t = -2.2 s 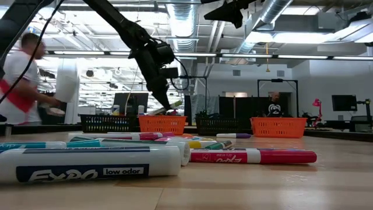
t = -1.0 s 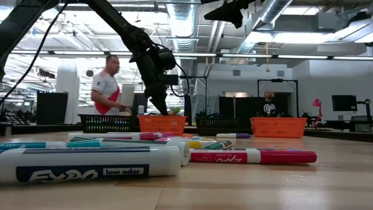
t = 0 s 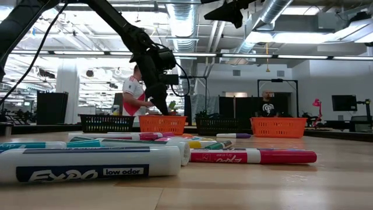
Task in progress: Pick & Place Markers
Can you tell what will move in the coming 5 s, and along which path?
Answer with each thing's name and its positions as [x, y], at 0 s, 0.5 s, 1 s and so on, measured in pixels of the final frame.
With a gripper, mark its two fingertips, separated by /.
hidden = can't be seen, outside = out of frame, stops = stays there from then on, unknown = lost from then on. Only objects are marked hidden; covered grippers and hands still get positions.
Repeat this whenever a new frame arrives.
pink marker: [140, 135] [140, 135] [140, 135] [140, 135] [140, 135] [140, 135] [140, 135] [140, 135] [139, 135] [134, 135] [128, 135]
robot's left gripper: [168, 115]/[167, 116] [169, 110]/[168, 111] [170, 43]/[170, 37] [154, 32]/[151, 19] [132, 71]/[131, 59] [139, 98]/[138, 87] [149, 122]/[151, 114] [151, 126]/[154, 120] [148, 143]/[151, 140] [142, 143]/[144, 143] [129, 146]/[128, 147]

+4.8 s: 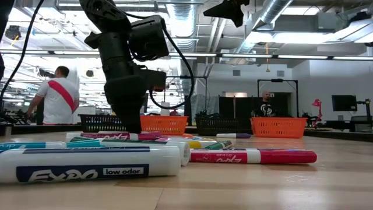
pink marker: [129, 135] [128, 135] [128, 118] [122, 55] [114, 3] hidden [154, 57] [158, 93] [160, 105] [162, 117] [163, 119]
robot's left gripper: [130, 145]/[130, 147] [128, 146]/[128, 147] [130, 141]/[130, 141] [144, 51]/[143, 48] outside outside [164, 68]/[164, 67] [168, 86]/[168, 86] [172, 102]/[172, 103] [170, 116]/[169, 116] [168, 119]/[167, 120]
robot's right gripper: outside/[203, 14] outside/[203, 14] outside/[203, 14] [202, 1]/[204, 18] [202, 8]/[205, 22] stops

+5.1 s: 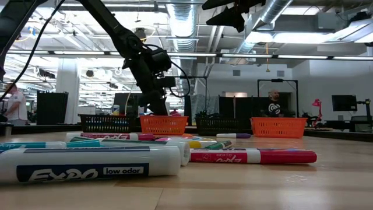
magenta Expo marker: [111, 138] [111, 138] [111, 138] [111, 138] [111, 138] [111, 138] [111, 138] [111, 138] [111, 138] [109, 136] [99, 47]
robot's left gripper: [168, 119]/[167, 120] [169, 119]/[168, 120] [171, 57]/[171, 56] [147, 31]/[145, 24] [114, 61]/[112, 52] [111, 98]/[108, 86] [114, 115]/[114, 105] [111, 129]/[111, 121] [102, 153]/[101, 152] [105, 150]/[104, 150] [92, 61]/[90, 57]

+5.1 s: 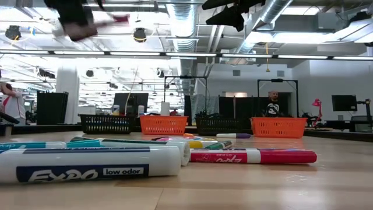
magenta Expo marker: [96, 25] hidden hidden hidden [149, 36] [161, 76] [165, 101] [167, 116] [167, 116] hidden hidden
robot's left gripper: [88, 36]/[85, 31] outside outside outside [156, 78]/[156, 75] [162, 89]/[162, 89] [163, 104]/[163, 104] [163, 117]/[163, 118] [163, 118]/[162, 119] [164, 117]/[163, 118] [165, 107]/[163, 110]

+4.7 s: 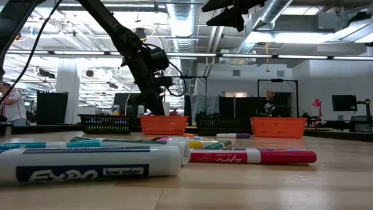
robot's left gripper: [165, 117]/[163, 118] [167, 74]/[167, 75] outside [128, 7]/outside [95, 33]/[88, 16] [86, 25]/[78, 6] [90, 18]/outside [91, 12]/outside stops
robot's right gripper: [202, 12]/[206, 24] [202, 12]/[206, 24] [203, 13]/[207, 25] [203, 12]/[206, 24] outside/[201, 3] outside outside outside/[155, 35] [168, 45]/[142, 91] [135, 91]/[125, 116] [134, 114]/[126, 128]

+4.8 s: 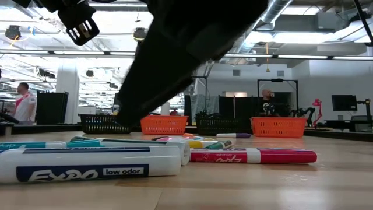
dark green Expo marker: [132, 149] [132, 149] [132, 149] [132, 149] [130, 148] [119, 142] [112, 97] [139, 37] hidden hidden hidden
robot's left gripper: [92, 11]/outside [93, 11]/outside [92, 11]/outside [93, 11]/outside [93, 10]/outside [93, 10]/outside [93, 10]/outside outside outside outside outside
robot's right gripper: [133, 110]/[125, 127] [156, 130]/[143, 138] [145, 128]/[139, 133] [126, 116]/[130, 120] [142, 179]/[144, 168] [143, 173]/[145, 171] [124, 101]/[128, 102] [148, 39]/[150, 42] outside outside outside

